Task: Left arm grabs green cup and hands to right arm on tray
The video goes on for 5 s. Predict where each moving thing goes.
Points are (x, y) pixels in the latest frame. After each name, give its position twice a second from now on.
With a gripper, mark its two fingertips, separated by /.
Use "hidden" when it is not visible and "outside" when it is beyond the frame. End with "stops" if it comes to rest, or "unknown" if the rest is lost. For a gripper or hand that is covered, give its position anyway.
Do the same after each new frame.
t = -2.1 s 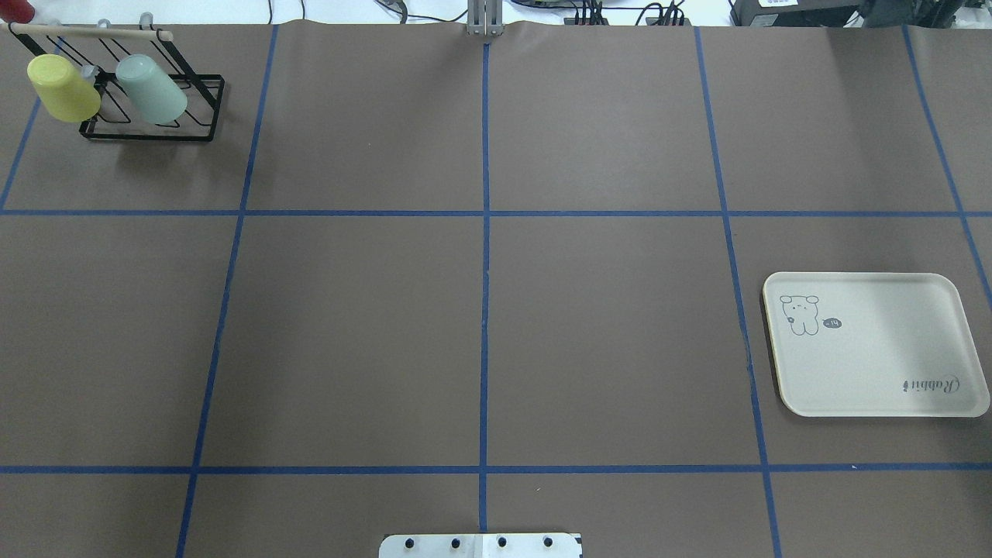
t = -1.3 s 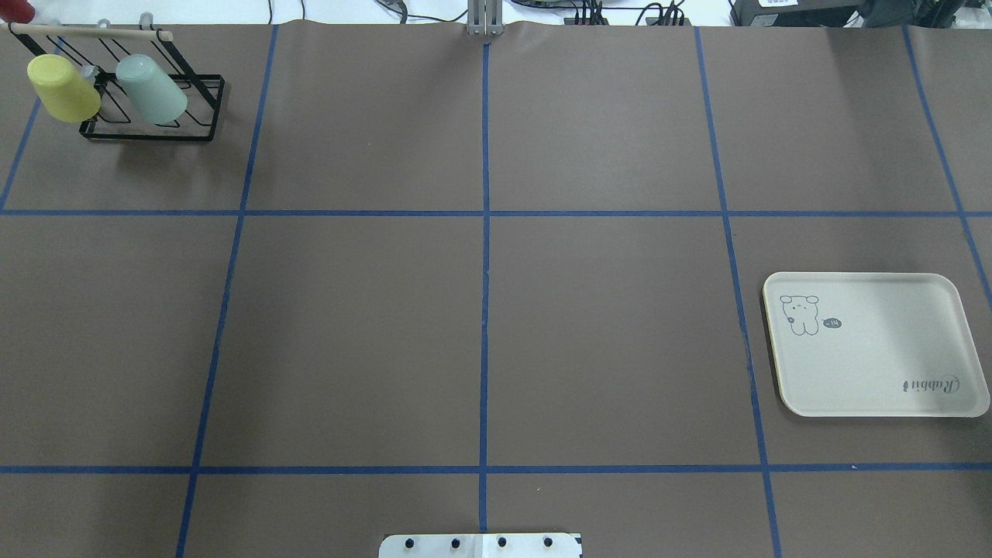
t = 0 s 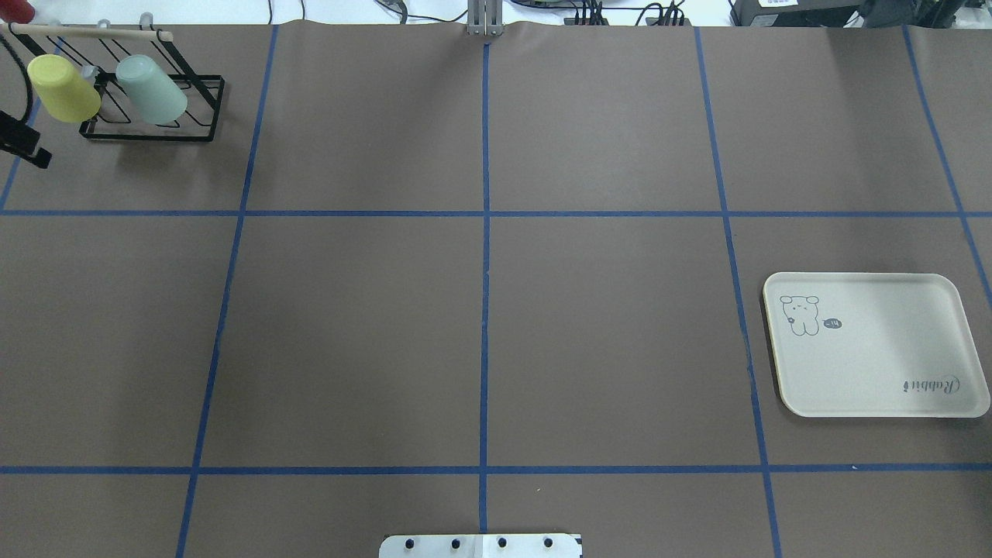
robot's left gripper: outside/(39, 165) (58, 122)/(120, 130) (89, 117)/(149, 123) (109, 102)/(168, 108) (118, 95)/(175, 101) (110, 96)/(168, 101) (114, 91)/(171, 96) (111, 79)/(169, 86) (112, 79)/(169, 86) (125, 77)/(169, 82) (106, 45)/(149, 49)
robot's right gripper: outside outside outside (989, 240)/outside stops

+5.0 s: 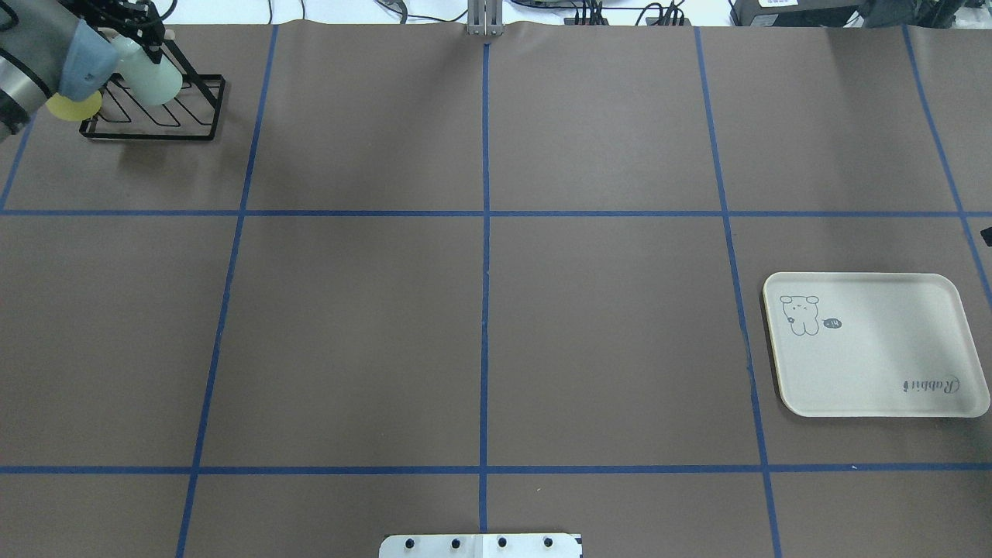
pale green cup: (144, 71) (137, 61) (156, 79) (329, 138) (459, 157) (512, 137) (525, 116) (509, 101) (468, 83) (464, 76) (470, 83)
robot's left gripper: (106, 45)/(149, 49) (80, 41)/(129, 45) (114, 65)/(167, 63) (290, 134)/(339, 115) (421, 169)/(464, 134) (474, 154)/(510, 105) (498, 136)/(528, 76) (464, 132)/(477, 60) (436, 122)/(434, 39) (436, 121)/(431, 33) (443, 132)/(439, 43)
robot's right gripper: (982, 241)/outside (976, 240)/outside (963, 228)/outside (897, 207)/(945, 202) (801, 173)/(848, 183) (738, 168)/(780, 194) (707, 151)/(743, 184) (683, 131)/(708, 178) (637, 153)/(643, 211) (608, 151)/(601, 222) (577, 134)/(566, 214)

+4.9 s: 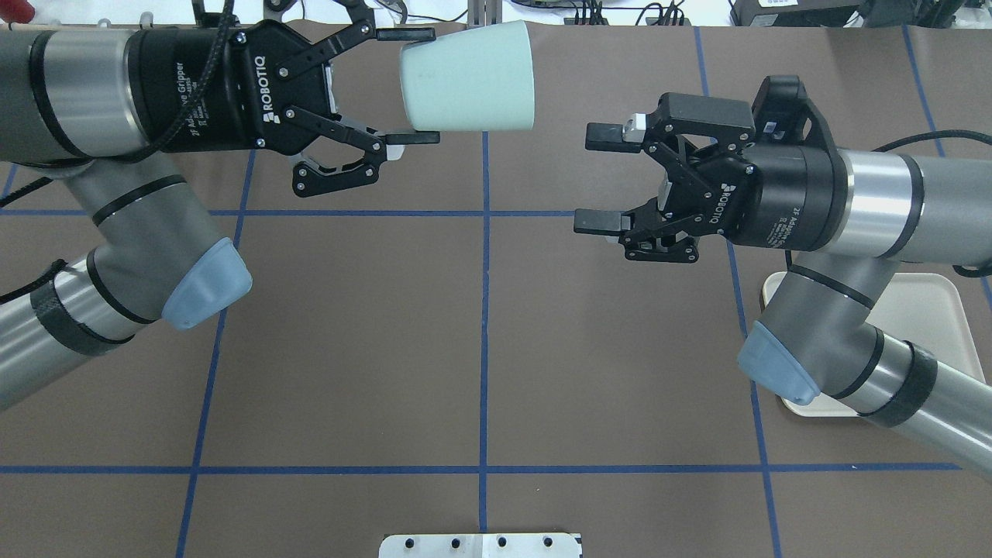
pale green cup: (468, 79) (476, 92) (489, 108) (499, 120) (506, 126) (508, 136) (507, 142) (516, 159) (518, 168) (527, 172) (585, 215)
robot's left gripper: (441, 128)/(437, 40) (445, 137)/(441, 48) (461, 159)/(458, 69) (470, 170)/(467, 81) (478, 179)/(475, 91) (481, 185)/(479, 98) (481, 187)/(479, 101) (484, 194)/(484, 110) (473, 215)/(472, 93) (470, 210)/(468, 87) (450, 179)/(451, 65)
robot's right gripper: (583, 140)/(573, 218) (569, 133)/(558, 214) (558, 139)/(548, 220) (549, 148)/(539, 227) (541, 161)/(532, 233) (528, 175)/(522, 227) (523, 180)/(518, 221) (518, 197)/(517, 209) (521, 203)/(520, 208) (531, 206)/(530, 210) (585, 237)/(584, 240)

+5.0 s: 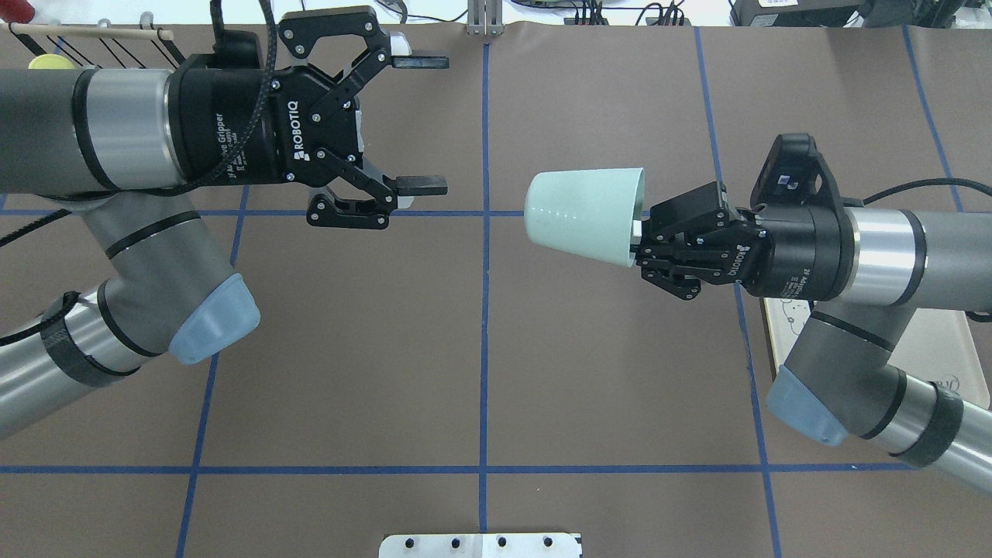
pale green cup: (586, 215) (689, 238) (764, 224) (835, 205) (894, 206) (919, 240) (899, 278) (890, 300) (889, 312) (887, 323) (891, 330)
robot's left gripper: (450, 179)/(450, 65) (442, 164)/(454, 63) (442, 166)/(466, 78) (444, 174)/(476, 93) (431, 174)/(468, 97) (413, 155)/(448, 76) stops
robot's right gripper: (586, 238)/(586, 241) (688, 253)/(688, 255) (797, 221)/(798, 223) (870, 210)/(871, 211) (905, 214)/(907, 215) (932, 245)/(934, 245) (911, 286)/(913, 286) (903, 312)/(906, 313) (899, 326)/(901, 326) (900, 332)/(902, 332) (908, 337)/(910, 338)

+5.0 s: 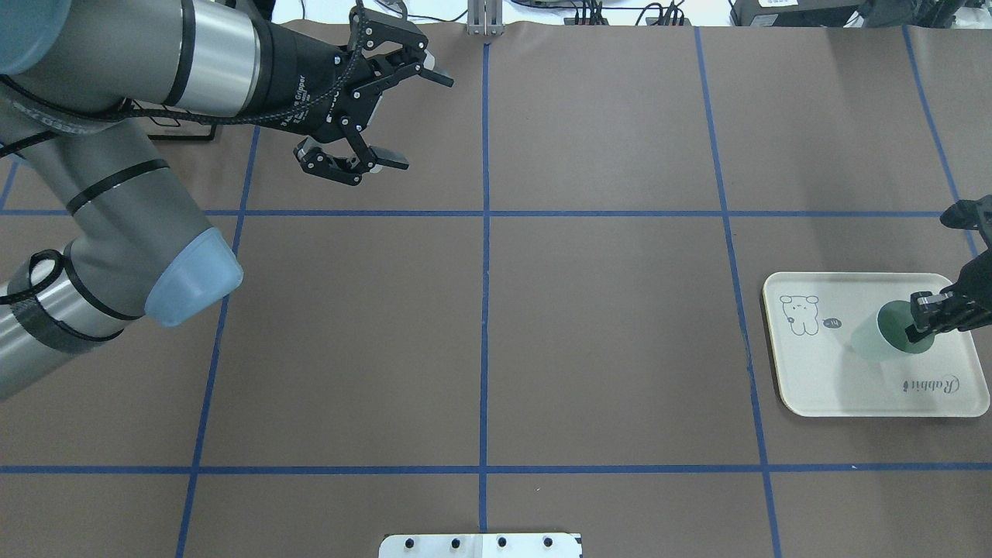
robot's left gripper: (407, 158)/(447, 84) (409, 160)/(449, 85) (409, 160)/(449, 86) (409, 160)/(450, 86) (410, 160)/(450, 85) (410, 160)/(450, 85) (412, 158)/(452, 84) (410, 154)/(451, 80) (341, 143)/(392, 90) (171, 149)/(229, 134) outside/(64, 176)
robot's right gripper: (908, 338)/(910, 338) (911, 339)/(914, 339) (914, 338)/(917, 338) (915, 338)/(917, 338) (915, 339)/(918, 339) (916, 338)/(921, 339) (907, 328)/(947, 331) (944, 283)/outside outside outside outside

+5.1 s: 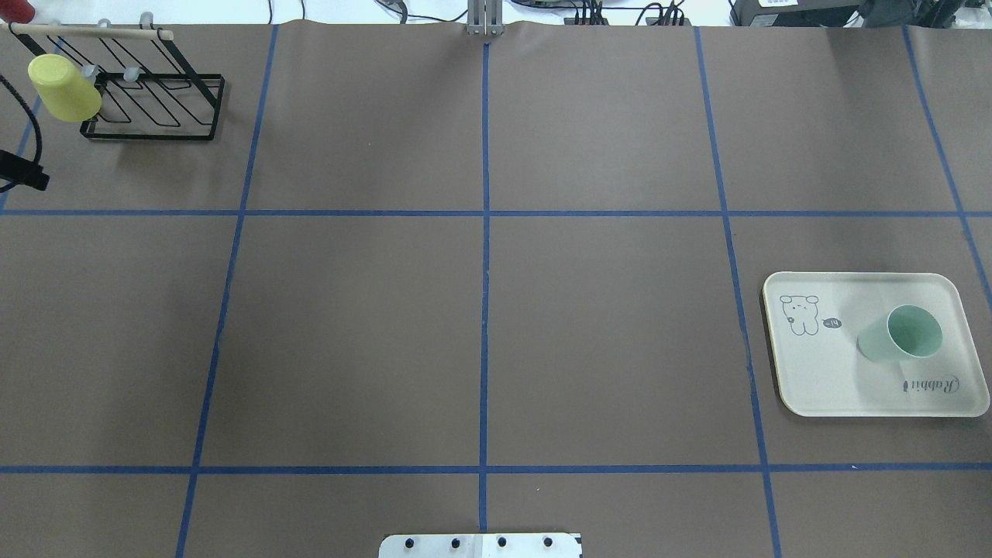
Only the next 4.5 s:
robot's left gripper: outside/(27, 189) outside outside outside outside outside outside outside outside outside

